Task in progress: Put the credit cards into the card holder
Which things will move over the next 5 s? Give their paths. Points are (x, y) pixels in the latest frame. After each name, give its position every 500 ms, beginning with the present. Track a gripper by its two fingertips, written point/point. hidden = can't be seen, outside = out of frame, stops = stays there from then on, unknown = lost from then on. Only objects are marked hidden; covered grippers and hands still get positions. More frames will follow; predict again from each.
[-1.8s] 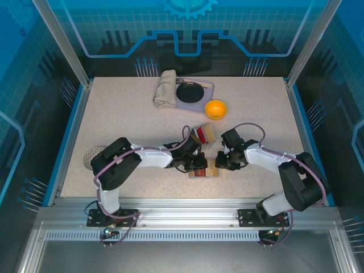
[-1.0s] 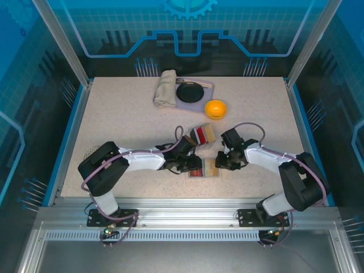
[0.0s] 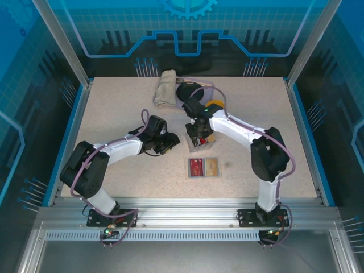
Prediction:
black credit card: (196, 137) hidden hidden hidden hidden (195, 131) (199, 126) (200, 124) (202, 122) (208, 129) (217, 155)
robot's left gripper: (171, 148)/(178, 143) (171, 148)/(177, 143) (171, 147)/(177, 142) (171, 146)/(177, 141) (170, 147)/(177, 141) (174, 142)/(181, 136) (189, 129)/(193, 122) (197, 126)/(198, 124) (199, 122)/(199, 121) (198, 127)/(200, 124) (183, 159)/(191, 155)
robot's right gripper: (194, 135)/(198, 134) (194, 138)/(199, 136) (196, 138)/(201, 135) (198, 135)/(200, 134) (198, 133)/(198, 133) (201, 133)/(202, 133) (207, 126)/(207, 126) (206, 123)/(206, 123) (207, 122)/(209, 125) (207, 124)/(207, 124) (220, 162)/(220, 162)

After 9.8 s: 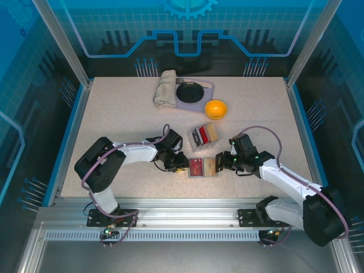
black credit card: (219, 162) (219, 161) (219, 159) (216, 158) (210, 159) (206, 160) (208, 162) (206, 164) stops
robot's left gripper: (184, 170)/(188, 168) (184, 170)/(188, 168) (184, 170)/(188, 168) (184, 170)/(188, 168) (184, 170)/(188, 168) (184, 170)/(188, 168) (183, 169)/(187, 168) (181, 166)/(189, 163) (177, 163)/(186, 160) (183, 168)/(187, 166) (183, 168)/(187, 167)
robot's right gripper: (221, 162)/(221, 162) (223, 164)/(224, 164) (222, 163)/(222, 163) (219, 158)/(220, 158) (213, 159)/(214, 159) (207, 159)/(208, 159) (211, 161)/(212, 161) (208, 163)/(208, 163) (208, 159)/(208, 159) (208, 162)/(208, 163) (205, 163)/(206, 163)

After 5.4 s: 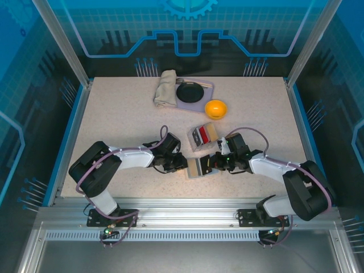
black credit card: (206, 164) (205, 164) (206, 165) (205, 164) (205, 164) (204, 164) (202, 165) (200, 166) (198, 168) stops
robot's right gripper: (209, 164)/(209, 164) (208, 164)/(208, 164) (208, 165)/(208, 165) (208, 165)/(208, 165) (208, 163)/(208, 163) (206, 165)/(206, 165) (207, 166)/(208, 166) (204, 166)/(204, 167) (200, 167)/(204, 168) stops

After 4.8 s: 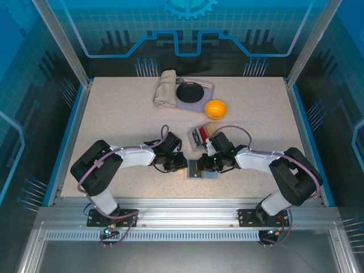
robot's left gripper: (184, 168)/(186, 167) (184, 168)/(185, 167) (184, 168)/(185, 167) (184, 167)/(186, 167) (184, 167)/(188, 166) (186, 168)/(188, 167) (188, 168)/(188, 168) (188, 165)/(189, 165) (184, 167)/(190, 165) (188, 167)/(191, 166) (194, 160)/(199, 158)
robot's right gripper: (197, 168)/(199, 168) (205, 168)/(208, 168) (215, 168)/(220, 168) (219, 162)/(230, 162) (215, 167)/(225, 168) (215, 169)/(222, 170) (215, 170)/(227, 170) (219, 171)/(225, 171) (220, 170)/(223, 170) (220, 171)/(223, 171) (217, 170)/(221, 170)

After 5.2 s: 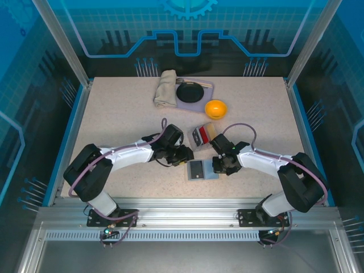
robot's left gripper: (186, 162)/(192, 159) (181, 174)/(187, 171) (184, 175)/(190, 172) (183, 175)/(189, 173) (185, 175)/(190, 173) (196, 168)/(201, 165) (208, 166)/(213, 164) (210, 167)/(215, 165) stops
robot's right gripper: (217, 170)/(221, 170) (217, 170)/(221, 170) (217, 170)/(221, 170) (217, 170)/(221, 170) (217, 170)/(220, 170) (217, 170)/(220, 170) (221, 168)/(226, 169) (226, 168)/(231, 169) (227, 166)/(230, 167) (223, 165)/(228, 166) (222, 165)/(225, 166)

